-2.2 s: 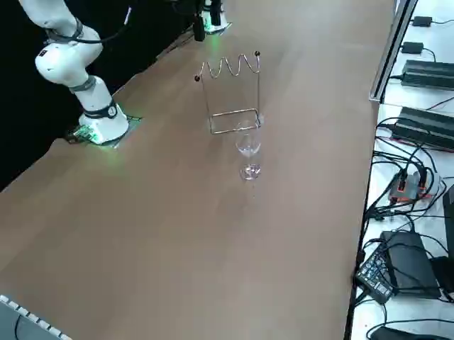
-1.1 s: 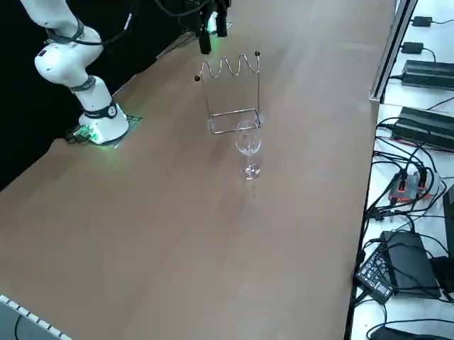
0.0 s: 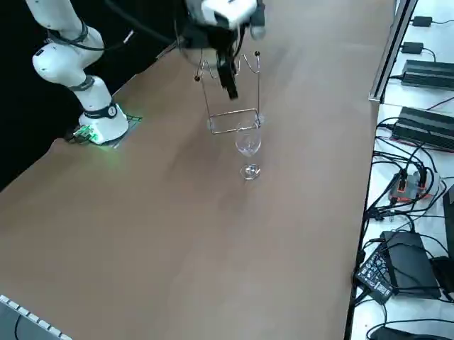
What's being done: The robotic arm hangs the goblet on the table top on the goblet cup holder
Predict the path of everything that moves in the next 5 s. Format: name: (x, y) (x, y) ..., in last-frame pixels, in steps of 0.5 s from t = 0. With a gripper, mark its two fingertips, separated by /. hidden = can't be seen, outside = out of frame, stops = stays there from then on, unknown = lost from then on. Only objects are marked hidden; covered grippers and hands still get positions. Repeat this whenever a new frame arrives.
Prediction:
black robot gripper: (233, 98)/(226, 86) (233, 142)/(220, 129) (236, 167)/(219, 154) (243, 173)/(223, 162) (250, 175)/(228, 166) (258, 165)/(236, 157) (259, 162)/(239, 154) (259, 161)/(242, 154) (259, 161)/(245, 156) (254, 161)/(247, 158) (253, 158)/(248, 156)

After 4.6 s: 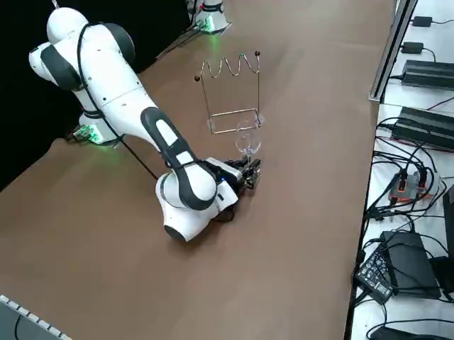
clear glass goblet: (248, 149) (252, 145) (256, 142) (259, 131) (260, 120) (256, 109) hidden hidden hidden (246, 93) (246, 93)
black robot gripper: (253, 161)/(248, 159) (253, 157)/(248, 155) (253, 154)/(248, 151) (249, 137)/(245, 133) (246, 120)/(244, 116) (245, 101)/(245, 97) (244, 86)/(247, 84) (243, 79)/(248, 78) (243, 77)/(248, 77) stops

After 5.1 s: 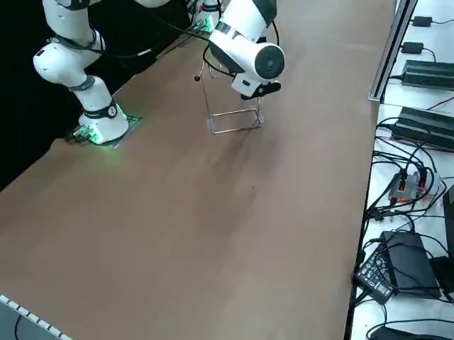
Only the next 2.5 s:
black robot gripper: (240, 74)/(252, 75) (239, 69)/(253, 65) (239, 64)/(254, 56) (234, 57)/(249, 44) (223, 46)/(239, 30) (210, 42)/(227, 26)

